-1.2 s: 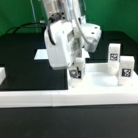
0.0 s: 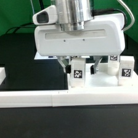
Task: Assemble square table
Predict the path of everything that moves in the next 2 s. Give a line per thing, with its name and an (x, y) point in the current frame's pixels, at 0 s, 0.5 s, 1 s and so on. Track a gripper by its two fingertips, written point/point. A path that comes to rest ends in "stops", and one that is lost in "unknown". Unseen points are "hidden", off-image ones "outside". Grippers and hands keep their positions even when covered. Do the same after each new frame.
gripper: (71, 73)/(91, 74) (74, 73)/(83, 75) (77, 73)/(80, 76) (81, 73)/(77, 78) (81, 69)/(78, 79)

